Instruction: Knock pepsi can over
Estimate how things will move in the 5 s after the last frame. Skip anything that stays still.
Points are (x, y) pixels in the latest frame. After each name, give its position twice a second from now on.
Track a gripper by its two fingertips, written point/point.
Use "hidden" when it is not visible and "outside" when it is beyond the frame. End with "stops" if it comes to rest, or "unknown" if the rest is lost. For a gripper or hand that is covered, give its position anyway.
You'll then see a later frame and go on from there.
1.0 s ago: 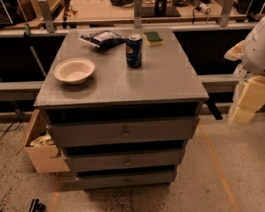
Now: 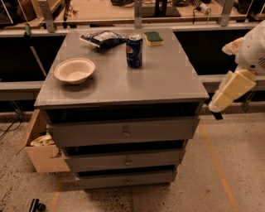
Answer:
robot gripper with yellow fingers: (213, 108)/(224, 50) (197, 97)/(220, 51) (183, 87)/(212, 47) (178, 85)/(207, 46) (160, 79)/(191, 46) (145, 72)/(176, 44) (136, 68)/(166, 43) (131, 64)/(160, 42) (125, 59)/(152, 38) (120, 53)/(141, 37) (119, 50)/(136, 37)

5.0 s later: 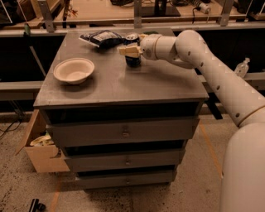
blue pepsi can: (132, 50) (136, 44) (139, 37) (145, 44) (146, 53) (145, 60) (145, 63) (136, 69) stops
robot gripper with yellow fingers: (119, 50)/(136, 37) (123, 47)/(134, 34) (128, 44)/(132, 30) (135, 53)/(137, 38) (137, 62)/(139, 46) (137, 69)/(139, 52) (136, 72)/(138, 55) (137, 79)/(137, 50) (138, 80)/(139, 47) (145, 74)/(151, 42) (161, 60)/(174, 30)

